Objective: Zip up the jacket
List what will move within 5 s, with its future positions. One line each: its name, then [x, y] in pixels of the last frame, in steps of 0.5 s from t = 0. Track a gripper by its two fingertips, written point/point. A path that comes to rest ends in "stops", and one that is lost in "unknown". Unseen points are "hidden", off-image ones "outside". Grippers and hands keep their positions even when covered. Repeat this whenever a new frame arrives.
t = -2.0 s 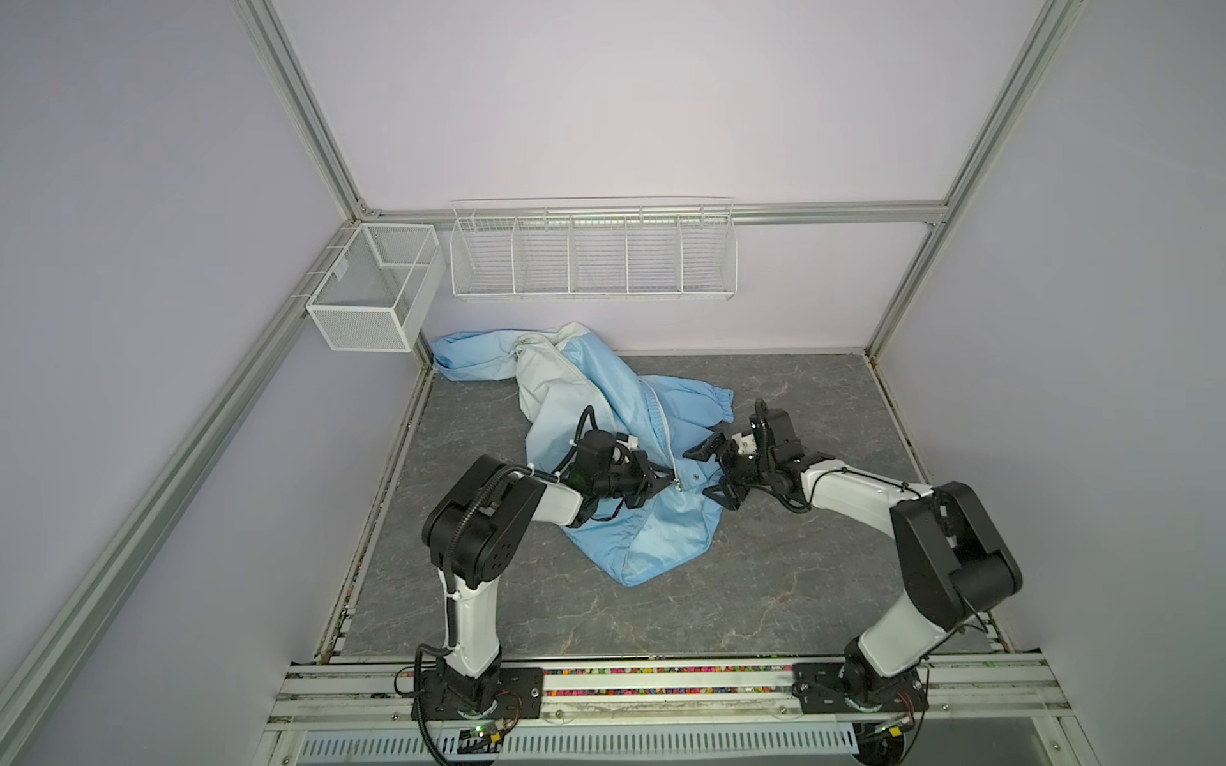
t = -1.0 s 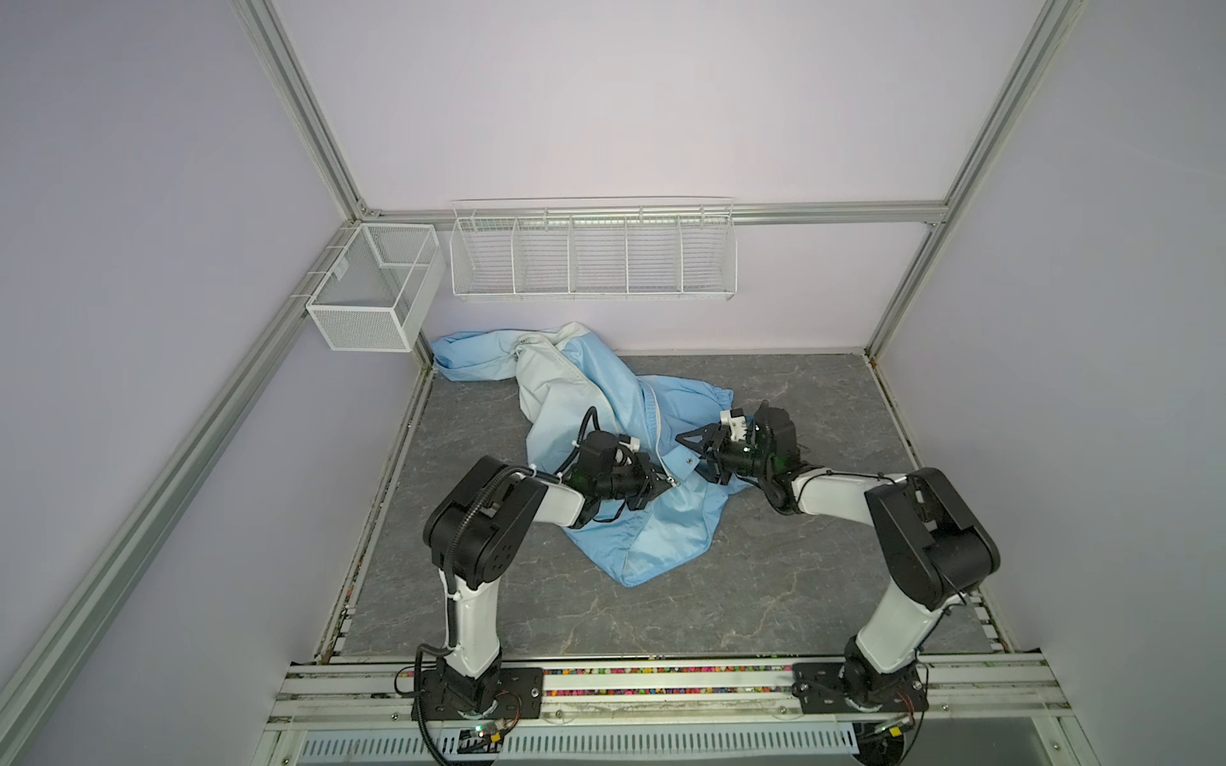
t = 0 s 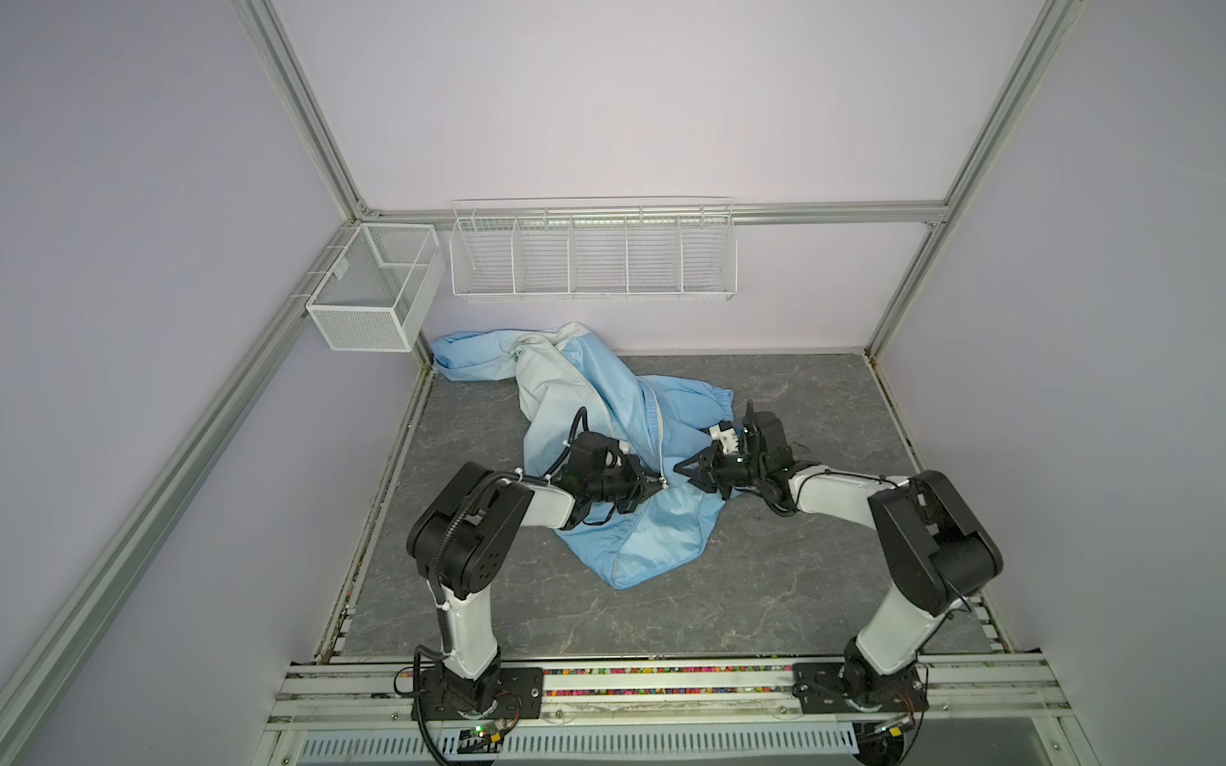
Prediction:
robot's left gripper: [668, 483]/[668, 483] [652, 486]/[652, 485] [679, 453]/[680, 453] [699, 468]/[699, 467] [684, 499]/[684, 499] [683, 496]/[683, 495] [681, 500]/[681, 499] [679, 501]/[680, 500] [677, 504]/[677, 503] stops
robot's right gripper: [673, 468]/[676, 472] [708, 472]/[710, 472] [706, 492]/[708, 492] [706, 493]/[707, 493] [707, 496]/[708, 496] [689, 510]/[703, 514] [680, 525]/[693, 529] [677, 527]/[687, 531] [674, 527]/[681, 530] [669, 526]/[676, 530] [668, 526]/[669, 527]

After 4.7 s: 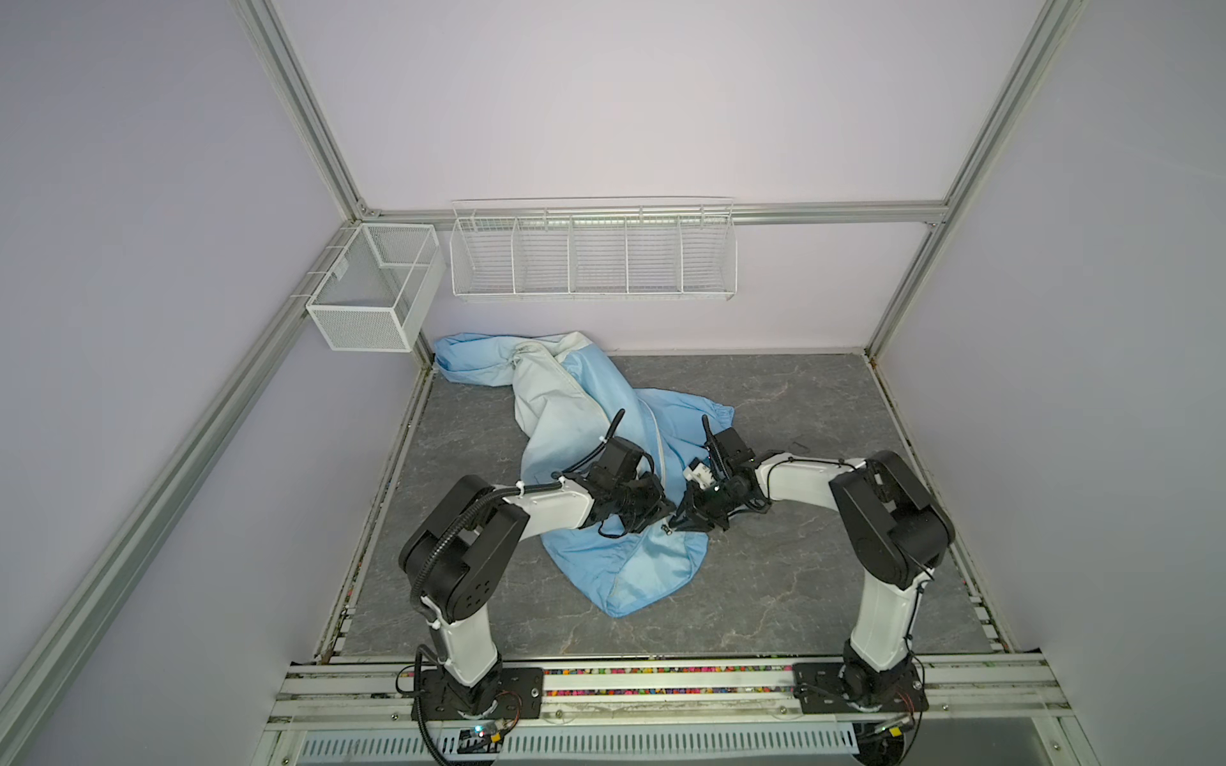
light blue jacket: [605, 463] [604, 463] [604, 463] [605, 463] [605, 463] [605, 463] [605, 463] [603, 462] [615, 450] [621, 448] [625, 444]
robot's left gripper: [674, 510]/[674, 510] [658, 497]/[658, 497] [664, 493]/[664, 493] [667, 504]/[668, 503] [668, 505]/[668, 504] [668, 505]/[668, 505] [668, 505]/[669, 505] [660, 495]/[660, 495] [648, 445]/[648, 445] [620, 432]/[620, 432] [593, 418]/[593, 418]
robot's right gripper: [669, 526]/[673, 529] [669, 526]/[670, 526] [673, 529]/[675, 530] [673, 529]/[678, 532] [669, 527]/[675, 530] [667, 527]/[673, 531] [668, 528]/[671, 530] [672, 523]/[673, 523] [695, 464]/[697, 464] [725, 436]/[726, 436] [709, 415]/[711, 416]

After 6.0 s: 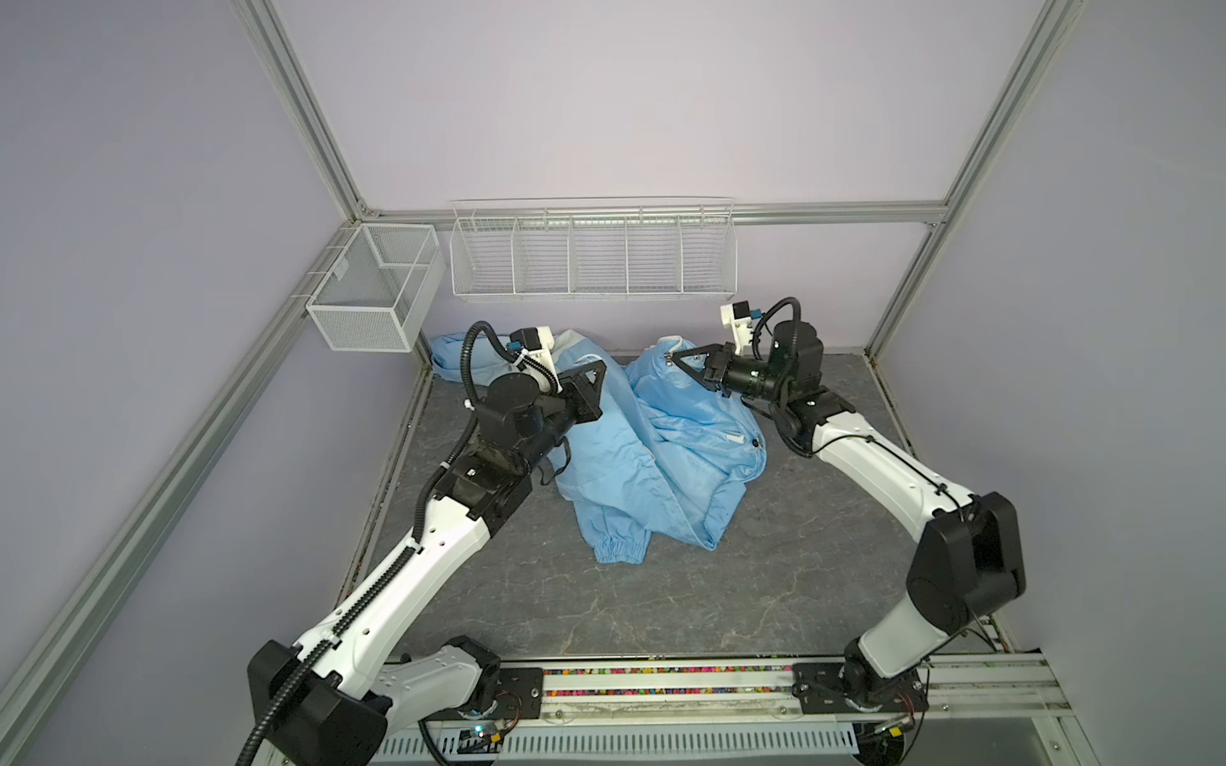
robot's left gripper: [602, 365]/[602, 365] [620, 356]/[621, 355] [628, 343]/[629, 342] [636, 337]/[636, 337] stops
robot's right gripper: [671, 357]/[672, 357] [661, 360]/[662, 361] [656, 348]/[656, 349] stops

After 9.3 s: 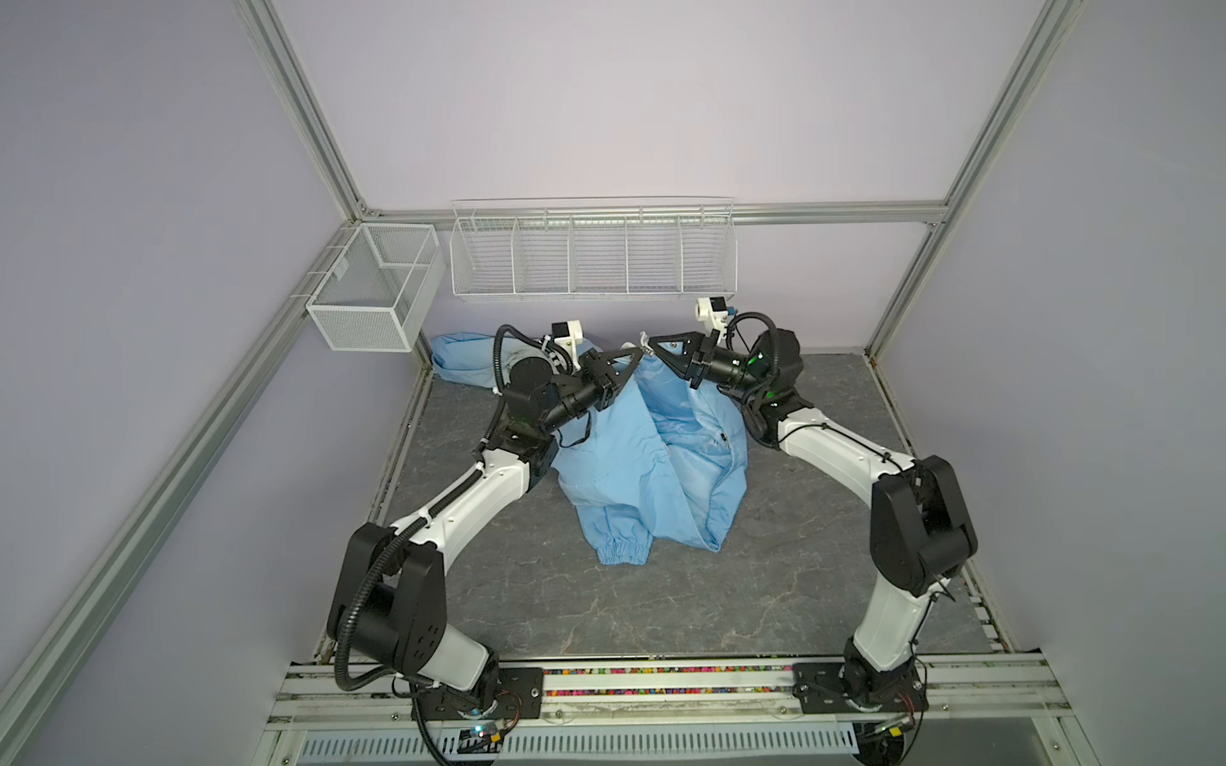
robot's left gripper: [643, 358]/[643, 358] [646, 359]/[646, 358] [649, 360]/[649, 360] [649, 364]/[649, 364] [651, 376]/[652, 373] [635, 424]/[642, 397] [651, 439]/[647, 400] [671, 407]/[657, 372] [651, 408]/[637, 378] stops
robot's right gripper: [649, 339]/[649, 340] [649, 342]/[649, 344] [649, 341]/[649, 342] [647, 343]/[647, 344] [650, 355]/[649, 356] [660, 344]/[660, 345] [665, 357]/[665, 357] [654, 369]/[654, 370] stops

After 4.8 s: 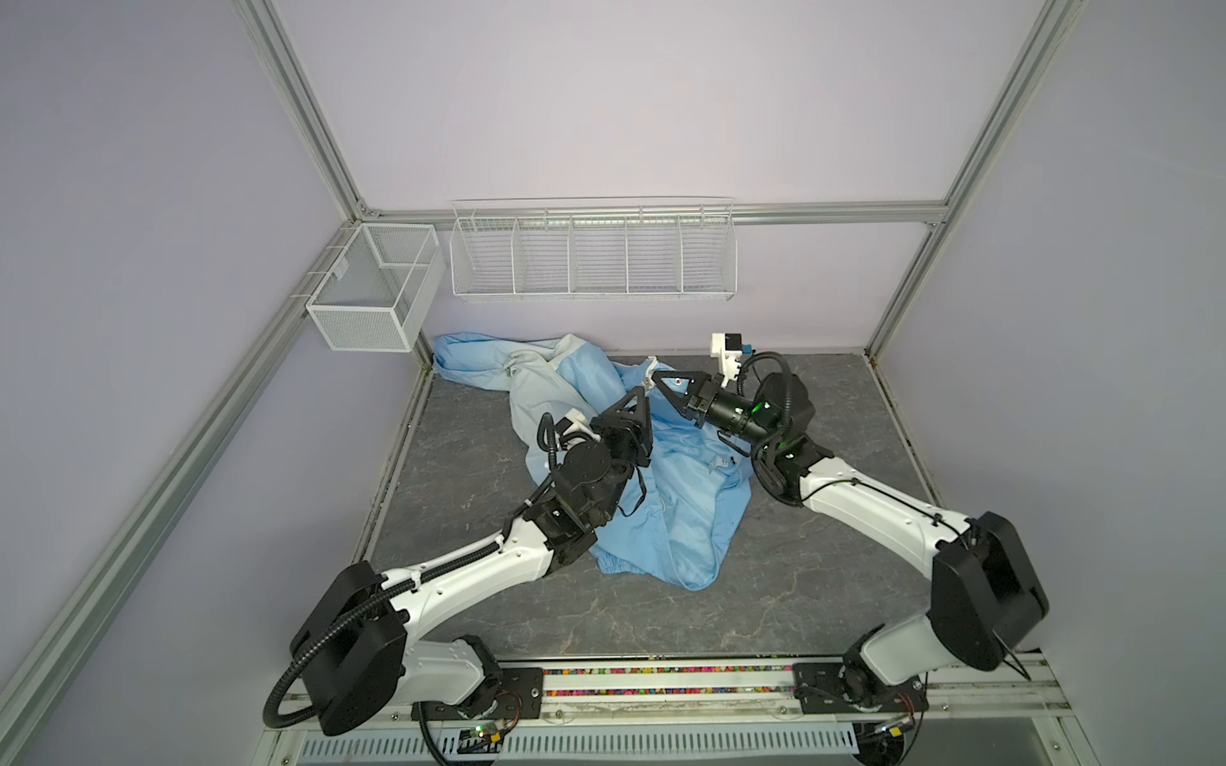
robot's left gripper: [646, 397]/[642, 389] [649, 398]/[643, 383] [648, 387]/[647, 386] [655, 392]/[654, 391] [654, 392]/[654, 391] [651, 400]/[651, 399] [637, 408]/[637, 408] [617, 417]/[617, 416] [622, 437]/[622, 436] stops
robot's right gripper: [652, 375]/[652, 375] [652, 376]/[652, 377] [653, 375]/[653, 375] [659, 377]/[660, 378] [659, 379]/[660, 380] [656, 385]/[658, 389] [666, 392]/[681, 418] [703, 433]/[720, 435] [658, 431]/[669, 417] [634, 444]/[641, 426] [626, 449]/[634, 432]

